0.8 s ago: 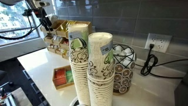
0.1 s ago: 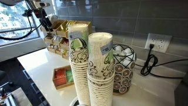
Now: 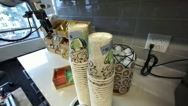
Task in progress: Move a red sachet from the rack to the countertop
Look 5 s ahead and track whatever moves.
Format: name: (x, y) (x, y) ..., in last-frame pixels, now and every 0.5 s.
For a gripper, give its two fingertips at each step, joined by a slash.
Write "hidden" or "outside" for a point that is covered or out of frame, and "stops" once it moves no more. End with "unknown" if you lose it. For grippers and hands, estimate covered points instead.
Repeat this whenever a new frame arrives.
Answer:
gripper: (53, 33)/(49, 33) (56, 41)/(51, 40) (58, 42)/(52, 42) (60, 42)/(54, 41) (66, 45)/(60, 43) (68, 45)/(63, 44) (68, 45)/(66, 45) (70, 45)/(66, 44) (71, 45)/(67, 43) (70, 44)/(70, 44) (68, 43)/(68, 43)

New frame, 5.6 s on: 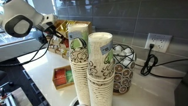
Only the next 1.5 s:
red sachet: (67, 43) (58, 48) (53, 56) (56, 67)
gripper: (65, 40)/(65, 40) (57, 45)/(57, 45) (51, 51)/(51, 51) (51, 54)/(49, 53)

